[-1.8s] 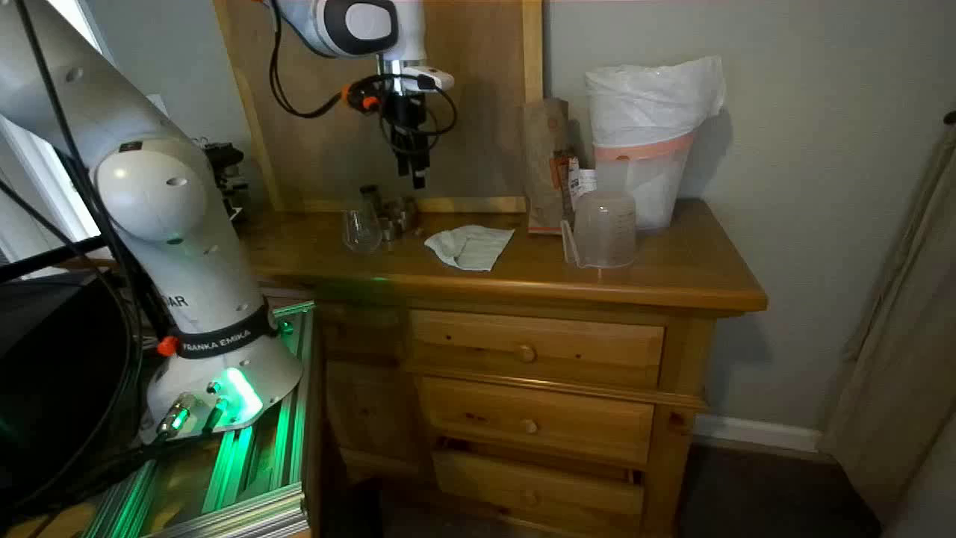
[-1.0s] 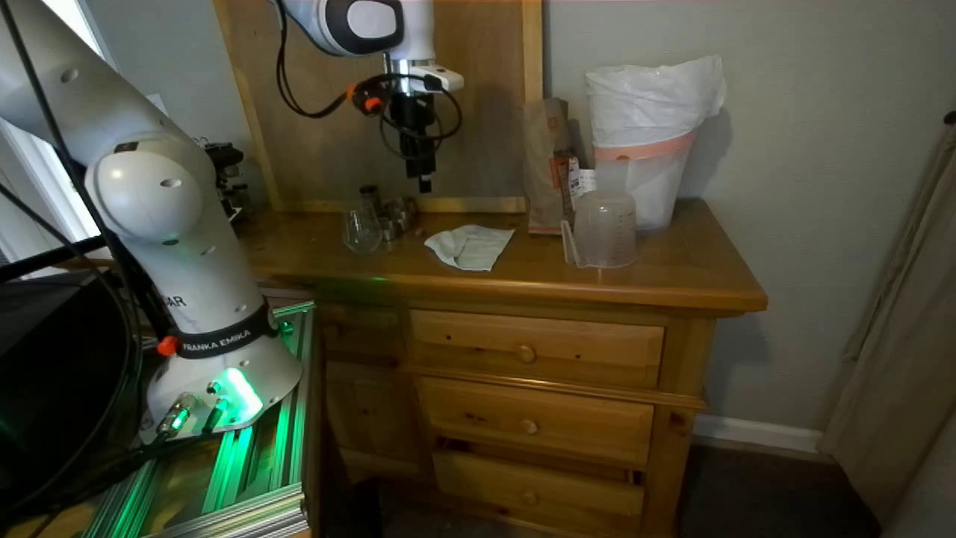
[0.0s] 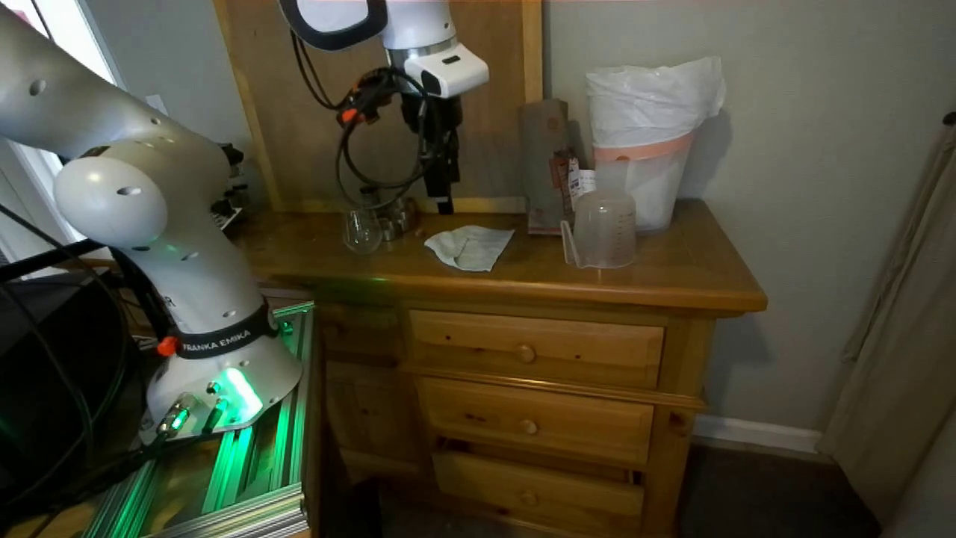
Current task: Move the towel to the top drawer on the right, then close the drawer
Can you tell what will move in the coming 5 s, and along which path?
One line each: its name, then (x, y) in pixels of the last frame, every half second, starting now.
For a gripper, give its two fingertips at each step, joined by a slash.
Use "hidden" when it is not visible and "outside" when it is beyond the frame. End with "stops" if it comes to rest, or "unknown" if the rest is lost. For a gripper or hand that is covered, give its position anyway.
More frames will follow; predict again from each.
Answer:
gripper: (448, 212)/(455, 184) (453, 235)/(468, 200) (452, 242)/(469, 207) (443, 291)/(470, 251) (447, 328)/(481, 289) (452, 345)/(487, 307) (446, 358)/(485, 321) (454, 375)/(492, 340) (469, 388)/(505, 357) (471, 391)/(507, 360) (472, 383)/(509, 354)

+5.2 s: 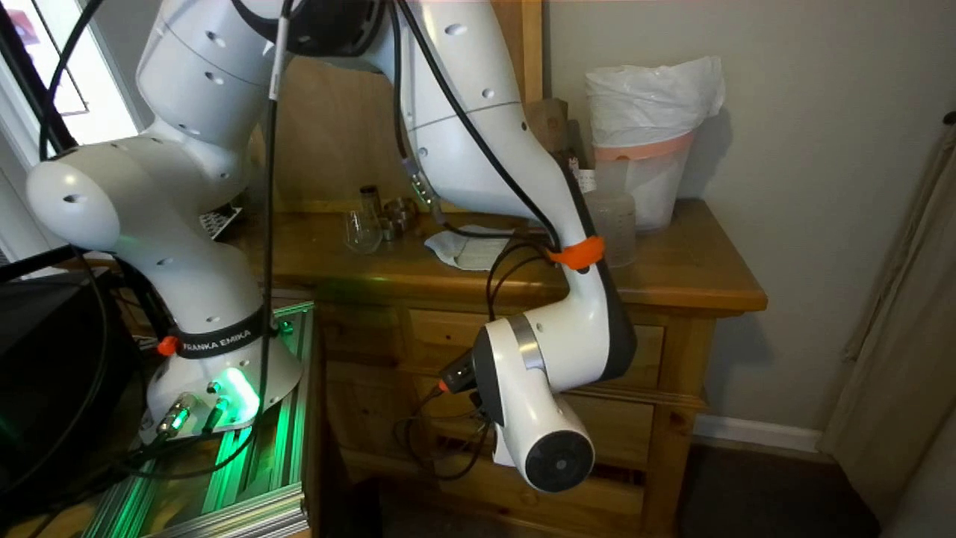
gripper: (482, 383)/(519, 355) (495, 382)/(531, 358) (503, 375)/(540, 356) (504, 372)/(541, 357) (506, 366)/(544, 354) (505, 363)/(543, 353) (509, 361)/(536, 355) (500, 363)/(539, 354) (499, 355)/(533, 349) (509, 353)/(529, 349) (509, 354)/(529, 351)

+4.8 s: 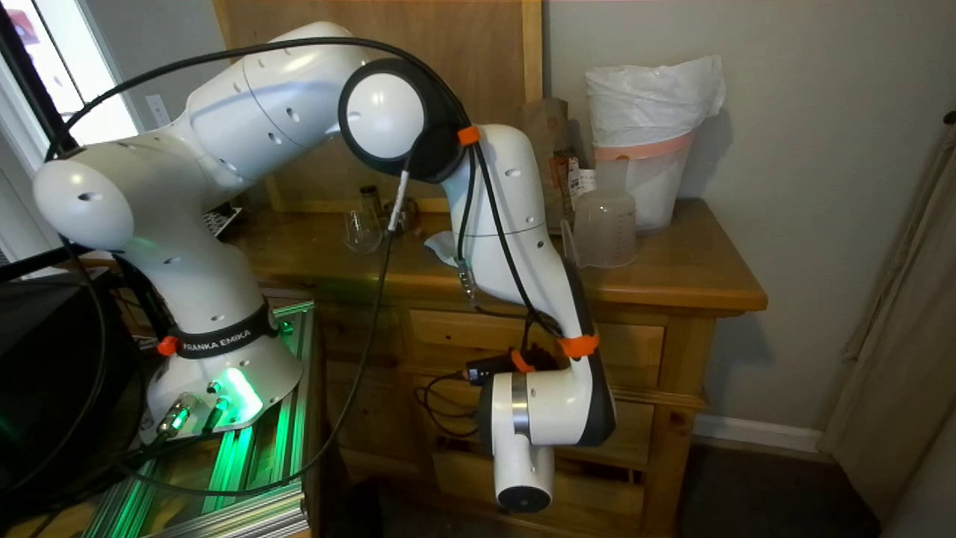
wooden drawer with round knob: (533, 347) (533, 354) (532, 362) (529, 369) stops
gripper: (509, 353)/(529, 349) (507, 360)/(528, 357) (503, 376)/(524, 372) (498, 388)/(521, 384) (496, 398)/(519, 394) (497, 415)/(538, 404) (481, 409)/(523, 383) (469, 387)/(504, 356) (471, 390)/(504, 357) (468, 376)/(491, 338) (473, 348)/(486, 312)

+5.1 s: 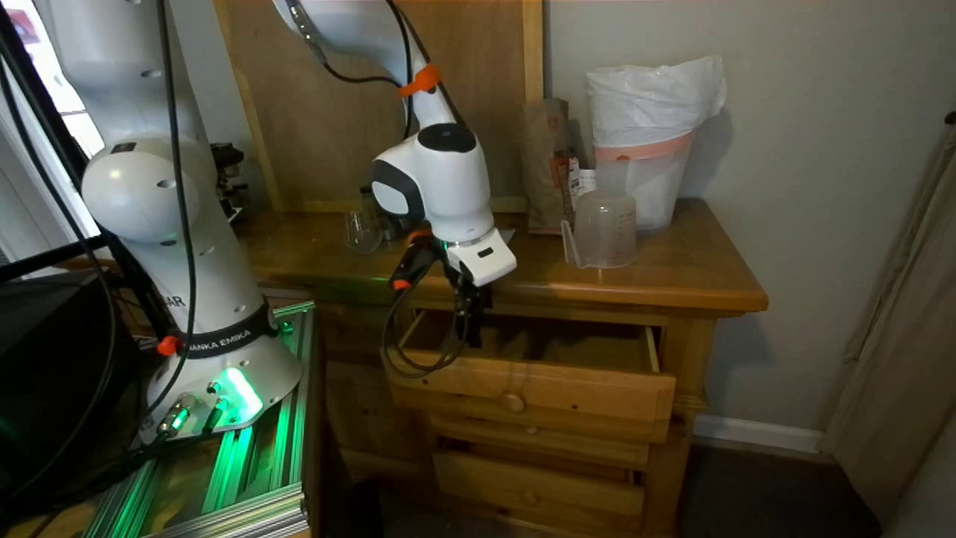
gripper: (476, 345)/(487, 309) (498, 330)/(499, 300) (491, 311)/(486, 286) (486, 285)/(476, 263) (475, 262)/(454, 247) (473, 267)/(448, 254) (472, 272)/(445, 259) (467, 269)/(454, 263) (466, 268)/(464, 267) stops

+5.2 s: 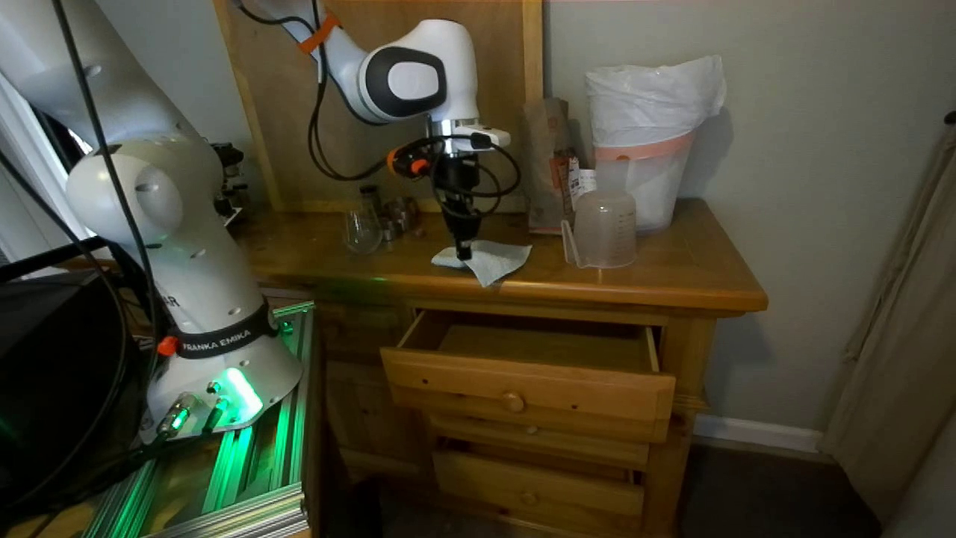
light blue towel: (482, 260) (481, 257) (486, 272) (492, 288) (497, 303) (499, 313) (502, 319) (511, 304) (515, 294) (519, 307) (503, 338)
gripper: (466, 259)/(465, 258) (467, 241)/(467, 241) (480, 217)/(480, 217) (482, 215)/(482, 215) (481, 235)/(481, 234) (487, 246)/(487, 245) (490, 252)/(490, 250) (501, 231)/(500, 230) (502, 225)/(501, 224) (504, 247)/(504, 245) (495, 278)/(494, 266)

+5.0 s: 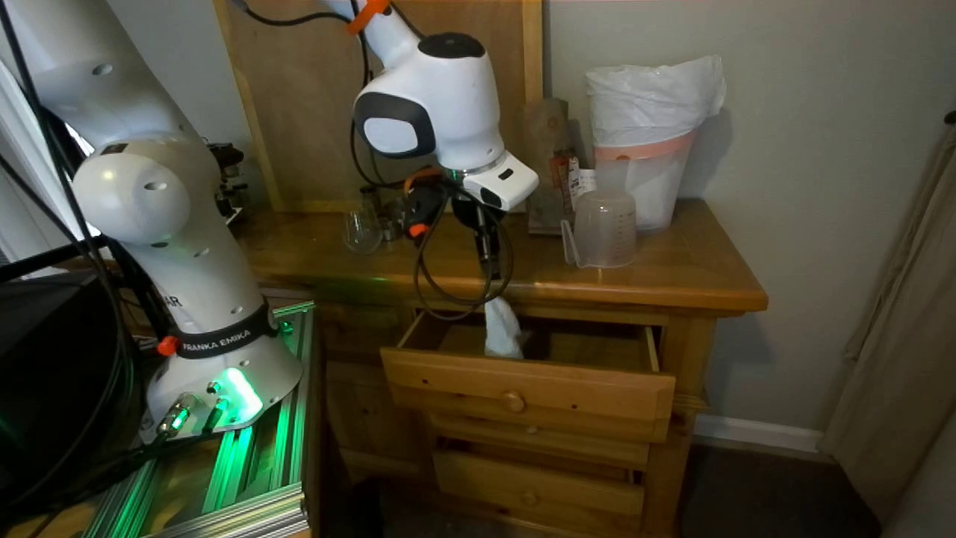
wooden drawer with round knob: (527, 375) (527, 375) (527, 375) (527, 375) (527, 375) (527, 375) (527, 375) (527, 375) (529, 371) (532, 355) (533, 347)
gripper: (495, 278)/(494, 266) (491, 300)/(487, 271) (493, 326)/(494, 295) (493, 340)/(495, 327) (509, 355)/(510, 354) (525, 381)/(525, 380) (536, 384)/(536, 384) (539, 380)/(540, 379) (538, 375)/(538, 374) (533, 348)/(533, 347) (532, 339)/(532, 338)

